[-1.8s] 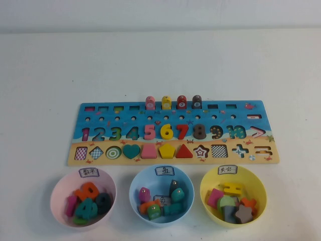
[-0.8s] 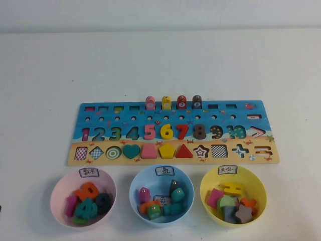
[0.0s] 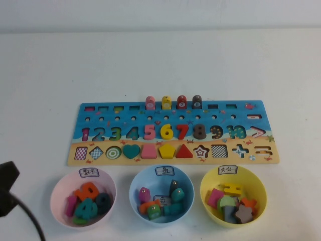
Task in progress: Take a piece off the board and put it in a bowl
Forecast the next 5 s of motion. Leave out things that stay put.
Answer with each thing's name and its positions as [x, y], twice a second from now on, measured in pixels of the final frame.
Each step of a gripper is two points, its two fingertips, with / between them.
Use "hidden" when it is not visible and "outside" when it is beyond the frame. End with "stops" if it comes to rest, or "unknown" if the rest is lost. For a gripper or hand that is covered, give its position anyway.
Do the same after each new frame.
robot's left gripper: [10, 170]/[10, 170] [47, 123]/[47, 123] [112, 94]/[112, 94] [141, 86]/[141, 86] [138, 92]/[138, 92] [133, 87]/[144, 90] [143, 97]/[155, 99] [145, 85]/[161, 87] [143, 95]/[159, 98] [143, 97]/[158, 99] [141, 98]/[156, 101]

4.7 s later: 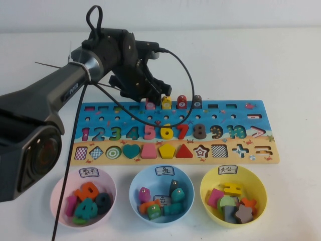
pink fish peg: [150, 103] [149, 103] [147, 103] [146, 103] [146, 101] [145, 93] [143, 72] [147, 67] [152, 116] [138, 171] [146, 177]
robot's left gripper: [143, 99]/[158, 102] [141, 98]/[155, 101] [143, 98]/[153, 100] [144, 100]/[153, 101] [145, 97]/[153, 98] [144, 89]/[152, 90] [139, 72]/[148, 73] [145, 44]/[154, 46] [156, 103]/[164, 109] [130, 176]/[137, 183] [148, 162]/[155, 169]

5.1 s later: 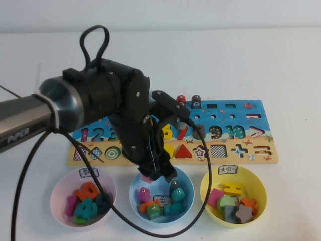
pink fish peg: [149, 176] [149, 179] [149, 183] [152, 183] [154, 182] stops
robot's left gripper: [149, 166]/[156, 173] [153, 172]/[159, 179] [150, 175]/[156, 182] [150, 176]/[161, 187] [160, 162]/[162, 164] [146, 133]/[147, 133] [95, 164]/[95, 164] [74, 187]/[74, 187] [56, 178]/[56, 178] outside outside

